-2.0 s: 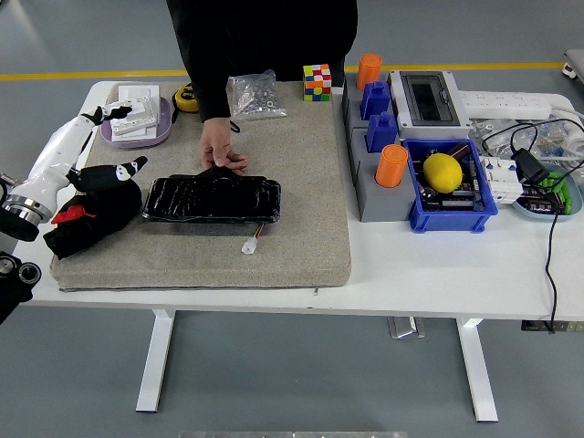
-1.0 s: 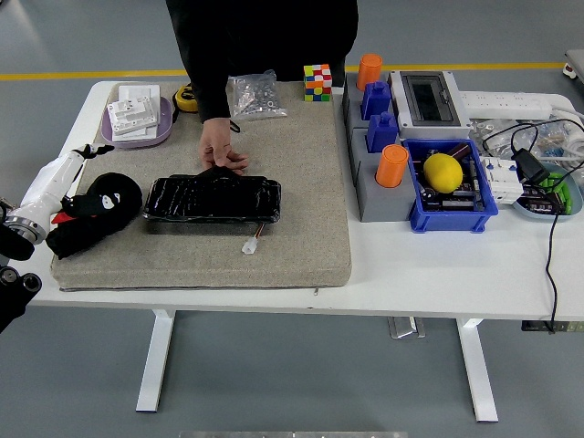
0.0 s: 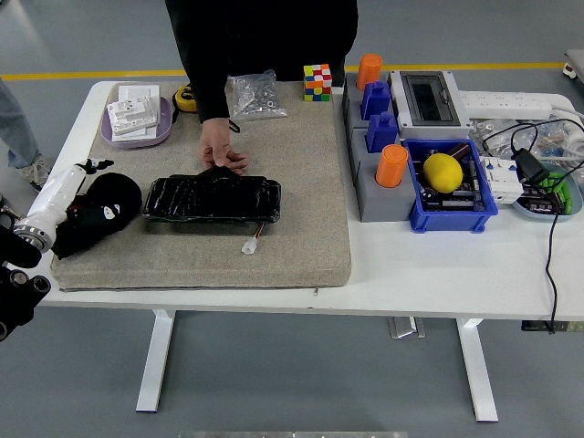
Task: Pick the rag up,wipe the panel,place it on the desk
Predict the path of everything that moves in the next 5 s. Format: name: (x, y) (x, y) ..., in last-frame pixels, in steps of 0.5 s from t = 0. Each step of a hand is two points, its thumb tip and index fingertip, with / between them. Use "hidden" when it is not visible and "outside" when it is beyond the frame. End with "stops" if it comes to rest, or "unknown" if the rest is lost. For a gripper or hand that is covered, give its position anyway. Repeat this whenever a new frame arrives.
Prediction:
black rag with red tag: (95, 215) (96, 215) (96, 217) (93, 220) (92, 219) (100, 211) (115, 196) (135, 191) (163, 193) (199, 196) (230, 199)
left hand (white robot hand): (126, 208)/(114, 162) (128, 212)/(115, 170) (126, 212)/(111, 177) (117, 210)/(101, 181) (114, 207)/(99, 180) (122, 199)/(106, 172) (137, 184)/(120, 157) (157, 180)/(141, 151) (187, 183)/(174, 154) (223, 190)/(215, 159) (253, 195)/(248, 163)

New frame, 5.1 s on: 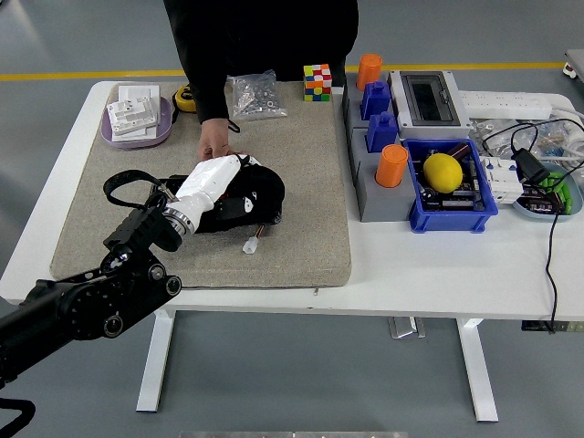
black rag with red tag: (235, 200) (247, 204) (244, 204) (221, 201) (196, 197) (166, 193) (143, 191) (135, 191) (164, 193) (203, 198) (234, 206)
left hand (white robot hand): (258, 196)/(255, 164) (271, 201)/(269, 170) (268, 200)/(265, 168) (244, 195)/(238, 163) (220, 190)/(212, 159) (190, 184)/(178, 154) (165, 181)/(150, 151) (156, 181)/(140, 150) (187, 185)/(175, 154) (228, 192)/(220, 161) (259, 203)/(256, 170)

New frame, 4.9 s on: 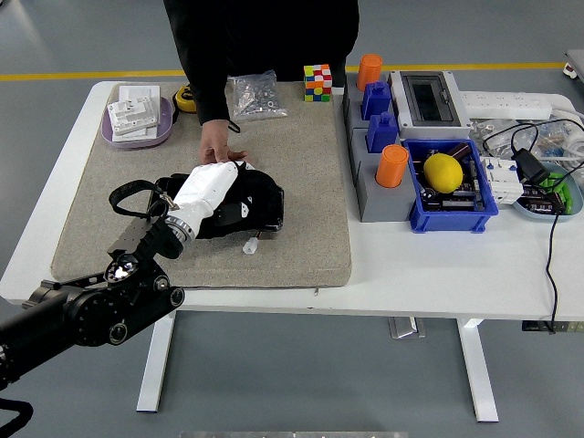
black rag with red tag: (228, 204) (257, 213) (240, 206) (209, 199) (174, 193) (151, 193) (140, 192) (187, 193) (223, 196) (243, 198) (232, 195)
left hand (white robot hand): (254, 201)/(250, 168) (282, 213)/(282, 180) (265, 203)/(263, 171) (233, 192)/(226, 160) (196, 184)/(185, 154) (172, 183)/(159, 153) (160, 181)/(146, 151) (210, 185)/(201, 153) (246, 191)/(241, 159) (266, 195)/(264, 162) (255, 190)/(252, 157)

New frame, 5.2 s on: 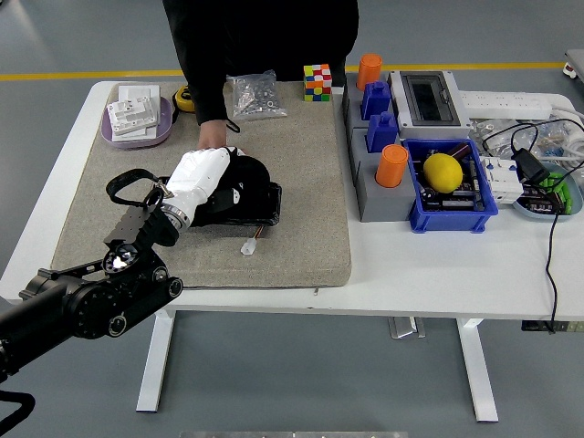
black rag with red tag: (223, 192) (193, 189) (160, 186) (128, 185) (101, 185) (94, 197) (90, 209) (87, 214) (96, 210) (103, 204) (105, 202)
left hand (white robot hand): (245, 186)/(241, 153) (215, 183)/(209, 149) (181, 179)/(172, 146) (148, 175)/(137, 144) (121, 175)/(107, 144) (114, 185)/(99, 156) (111, 197)/(97, 169) (109, 202)/(98, 175) (123, 203)/(115, 174) (126, 202)/(111, 171) (121, 203)/(100, 166)

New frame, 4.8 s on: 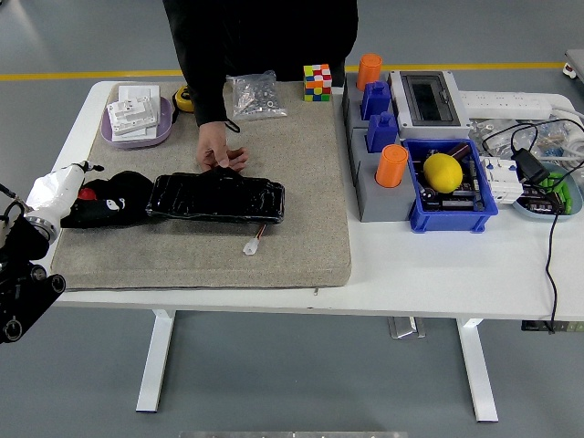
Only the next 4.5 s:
left hand (white robot hand): (126, 202)/(104, 169) (114, 204)/(93, 161) (104, 195)/(80, 147) (103, 162)/(74, 116) (117, 135)/(85, 90) (143, 110)/(115, 72) (145, 108)/(122, 78) (142, 109)/(117, 78) (151, 110)/(130, 82) (144, 102)/(126, 76)
hand (human hand) on the right: (224, 166)/(208, 171) (224, 166)/(208, 171) (224, 166)/(208, 171) (224, 165)/(209, 171) (224, 164)/(209, 171) (165, 152)/(167, 159) (116, 183)/(95, 183) (117, 177)/(80, 189) (105, 175)/(79, 192) (103, 173)/(78, 193)

